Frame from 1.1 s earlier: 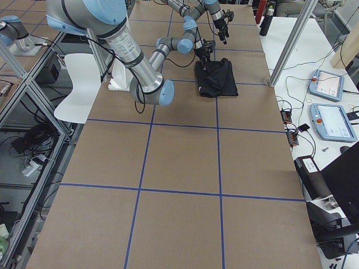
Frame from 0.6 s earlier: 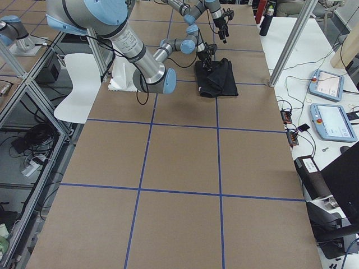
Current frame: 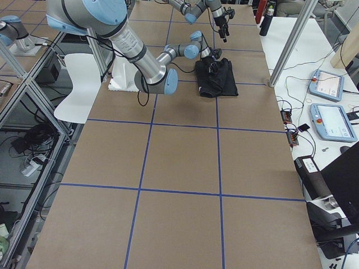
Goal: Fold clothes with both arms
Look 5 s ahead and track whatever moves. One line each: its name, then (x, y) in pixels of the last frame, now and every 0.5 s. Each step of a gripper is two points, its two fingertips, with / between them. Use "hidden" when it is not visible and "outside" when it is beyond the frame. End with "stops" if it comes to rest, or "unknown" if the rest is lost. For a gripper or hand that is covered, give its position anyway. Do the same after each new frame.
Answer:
black garment: (216, 78) (225, 82) (229, 83) stops
robot's left gripper: (228, 36)/(225, 42) (228, 35)/(225, 40) (226, 34)/(224, 39) (225, 33)/(222, 38) (224, 27)/(221, 34) (223, 12)/(219, 20) (220, 2)/(216, 9) outside/(214, 1) outside outside outside
robot's right gripper: (217, 79)/(217, 79) (238, 84)/(238, 84) (245, 82)/(245, 83) (245, 76)/(245, 80) (238, 78)/(238, 87) (228, 93)/(230, 103) (218, 124)/(223, 137) (192, 162)/(195, 181) (172, 181)/(173, 202) (185, 171)/(186, 191) (189, 166)/(189, 186)

